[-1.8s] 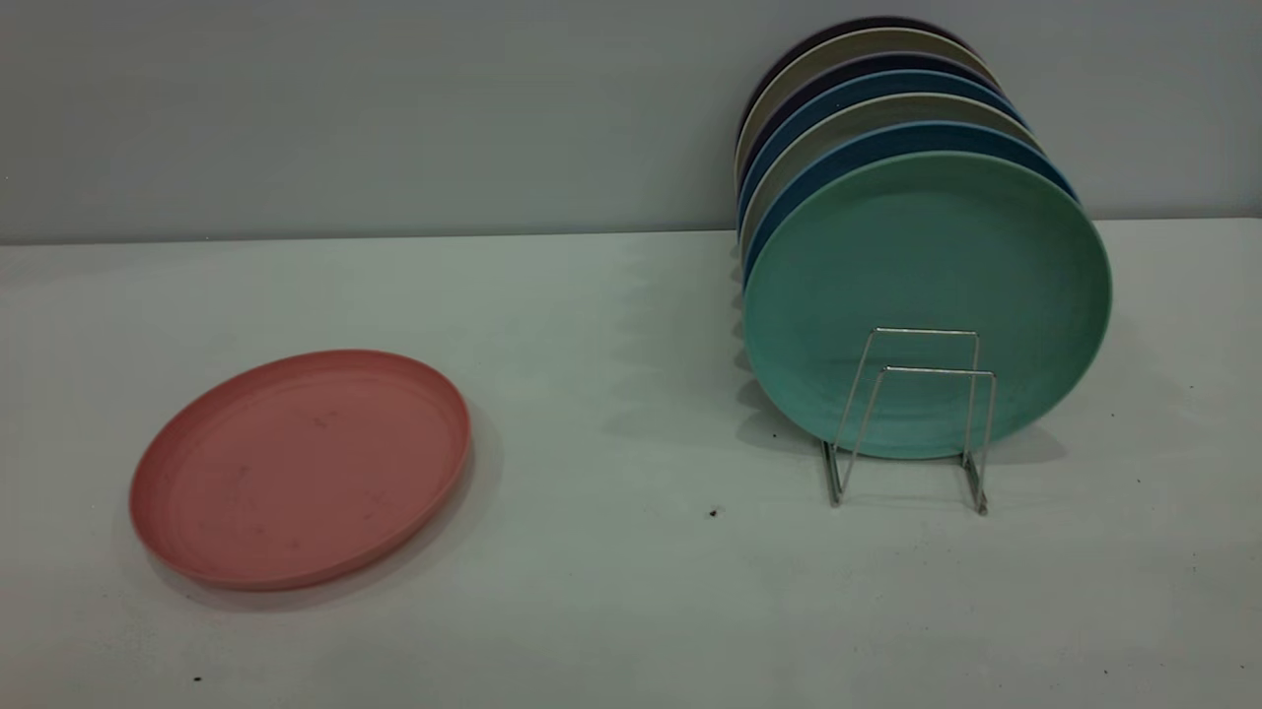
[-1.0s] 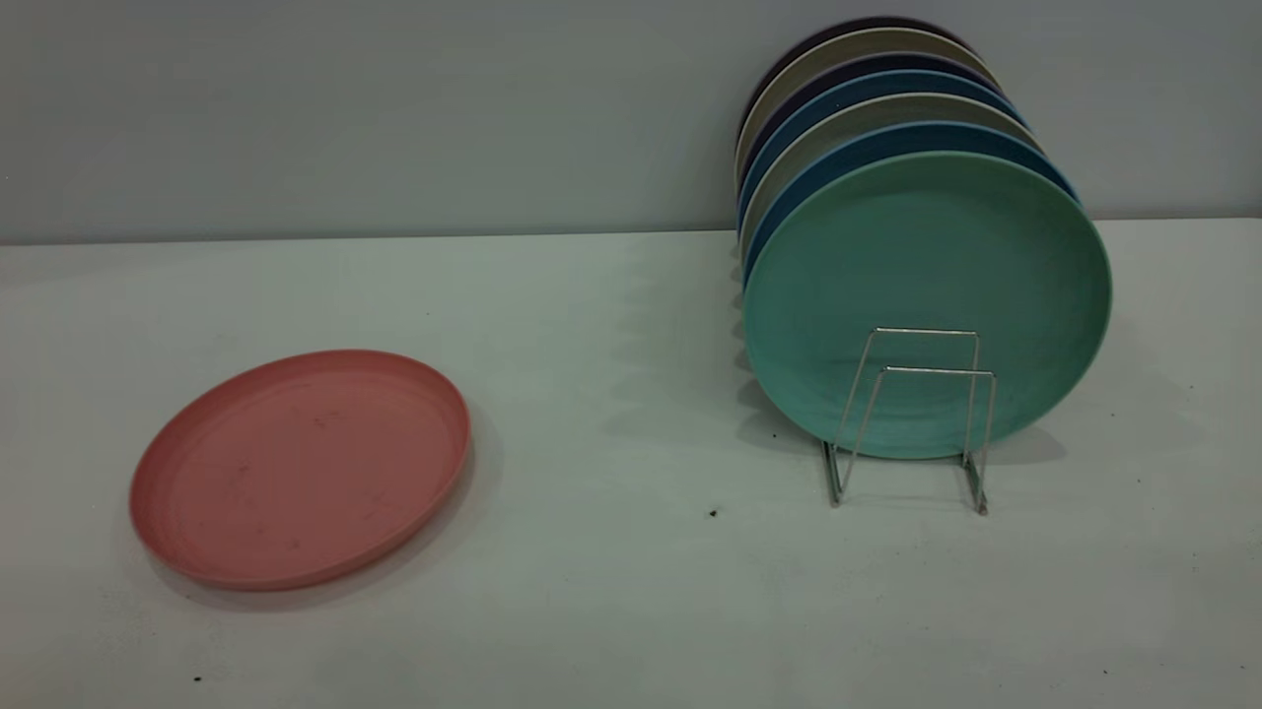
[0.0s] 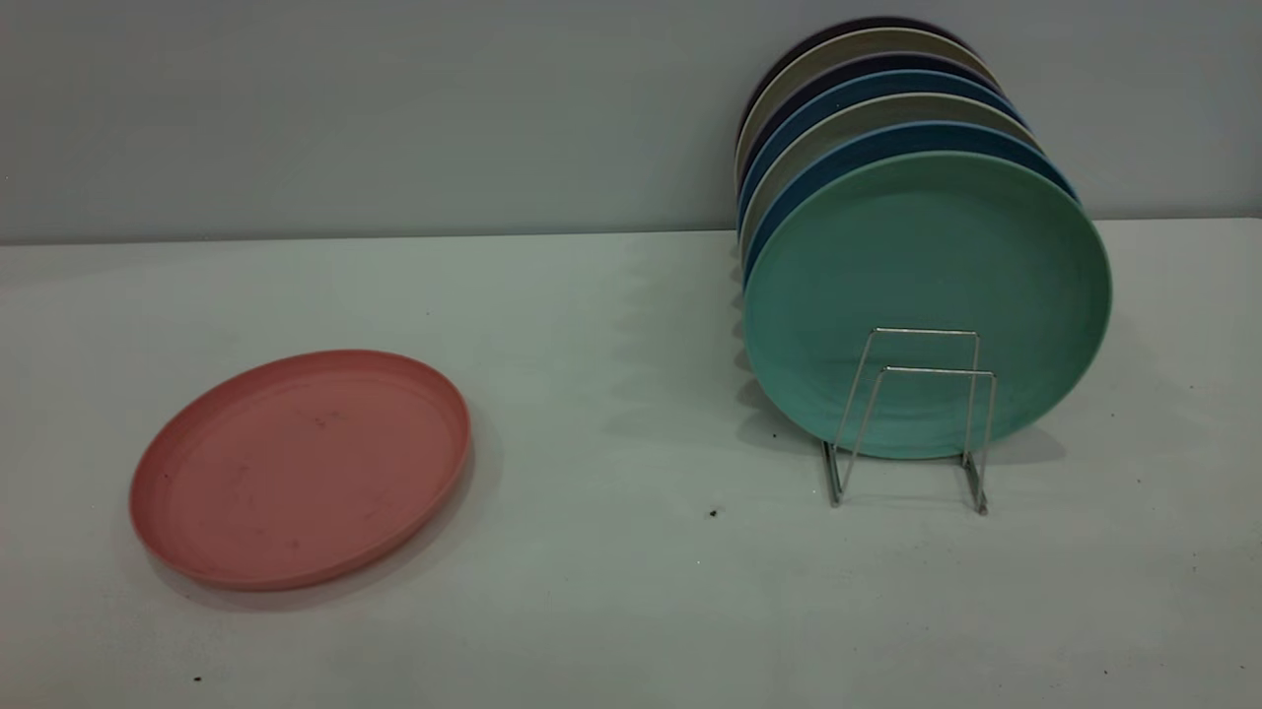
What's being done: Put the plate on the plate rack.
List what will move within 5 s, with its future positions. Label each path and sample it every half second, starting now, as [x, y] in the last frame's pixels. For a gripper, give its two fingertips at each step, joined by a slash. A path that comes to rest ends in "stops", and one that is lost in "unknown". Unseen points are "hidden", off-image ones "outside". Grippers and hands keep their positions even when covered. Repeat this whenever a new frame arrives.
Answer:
pink plate: [302, 469] [302, 469] [302, 469] [302, 469] [302, 469] [302, 469] [301, 470] [298, 474] [296, 477] [332, 448] [372, 407]
robot's left gripper: outside outside outside outside [20, 419]/[94, 422] [105, 435]/[169, 438] [118, 438]/[179, 442] [139, 480]/[193, 484] [170, 467]/[188, 469] [206, 392]/[211, 394] [273, 264]/[274, 265]
robot's right gripper: outside outside outside outside outside [1222, 206]/outside [1217, 198]/outside [1216, 195]/outside [1211, 194]/outside [1216, 238]/outside [1095, 206]/[1145, 194]

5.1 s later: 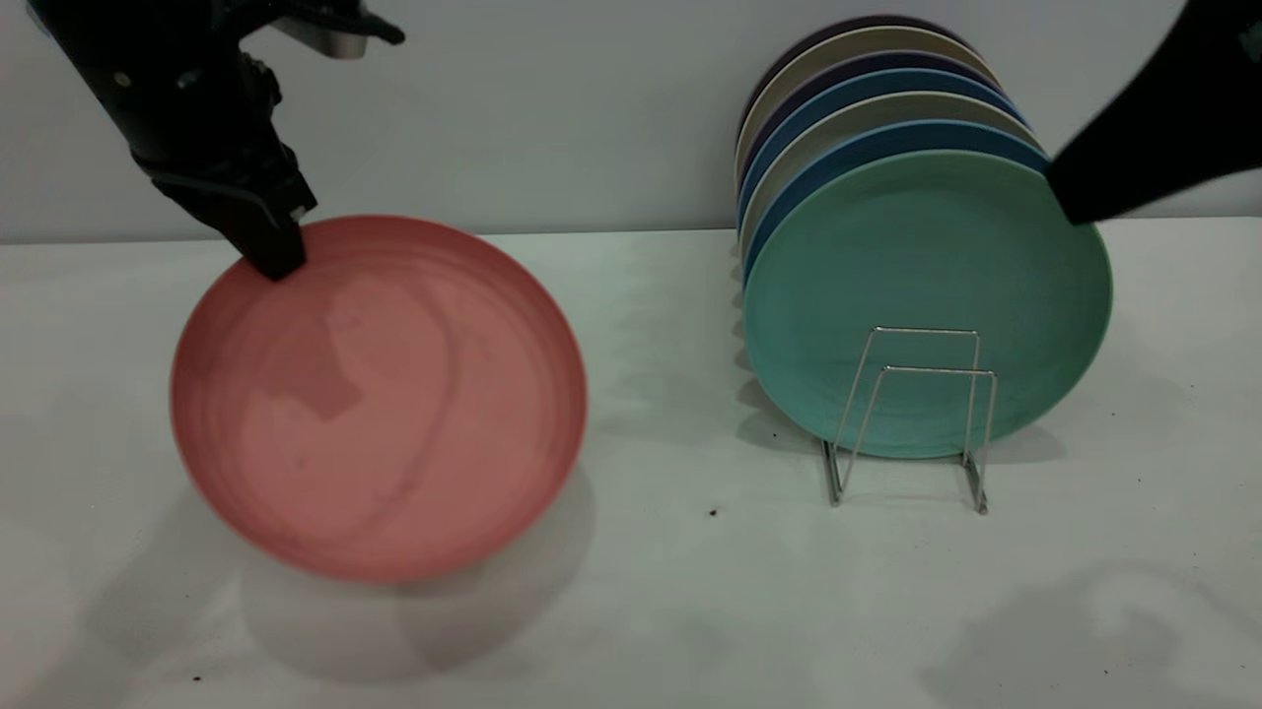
pink plate: [379, 400] [489, 447] [599, 495] [618, 504] [609, 502] [604, 500] [619, 496] [634, 493] [664, 520] [761, 548] [902, 434]
robot's left gripper: [282, 259]/[283, 260] [424, 259]/[424, 260] [528, 301]/[529, 302] [536, 306]/[536, 307] [499, 307]/[499, 309] [527, 295]/[527, 296] [539, 289]/[539, 290] [538, 289]/[539, 291] [524, 290]/[535, 305] [346, 277]/[412, 315] [233, 275]/[293, 282]
robot's right gripper: [1076, 193]/[1122, 181] [955, 231]/[1005, 226] [894, 316]/[943, 313] [851, 371]/[897, 373] [858, 380]/[904, 379] [834, 350]/[890, 356] [748, 379]/[803, 384] [738, 387]/[749, 385] [751, 395]/[760, 393] [823, 441]/[831, 436] [953, 303]/[959, 294]

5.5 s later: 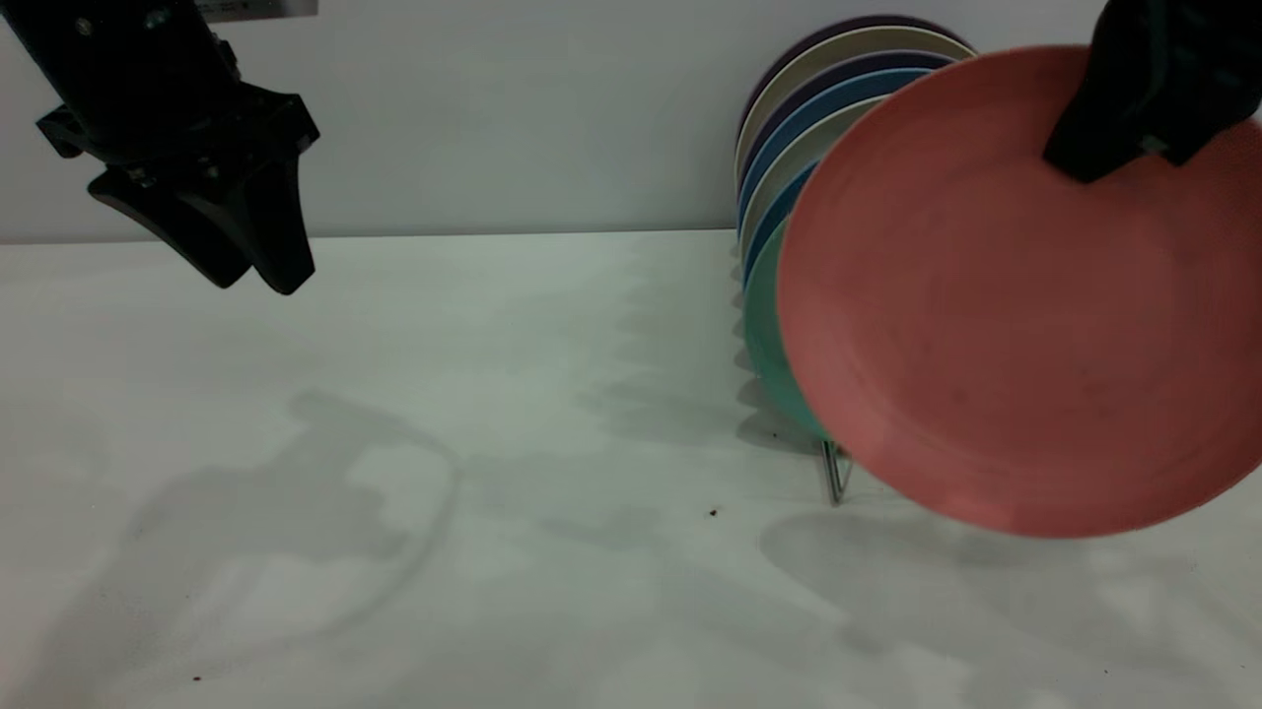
pink plate: [1043, 291] [1034, 215] [991, 175] [962, 194] [938, 260] [913, 331] [924, 341] [935, 351] [943, 358] stops
robot's left gripper: [238, 270]/[295, 276] [243, 261]/[301, 267] [244, 261]/[301, 267] [244, 261]/[301, 267] [242, 263]/[300, 269] [242, 263]/[299, 270] [241, 264]/[299, 271] [233, 264]/[290, 273] [124, 146]/[187, 161] outside outside
robot's right gripper: [1071, 156]/[1076, 143] [1048, 95]/[1048, 78] [981, 42]/[981, 25] [947, 80]/[946, 64] [916, 160]/[915, 145] [892, 237]/[891, 223] [898, 287]/[895, 236] [918, 169]/[928, 94] [1031, 24]/outside outside outside

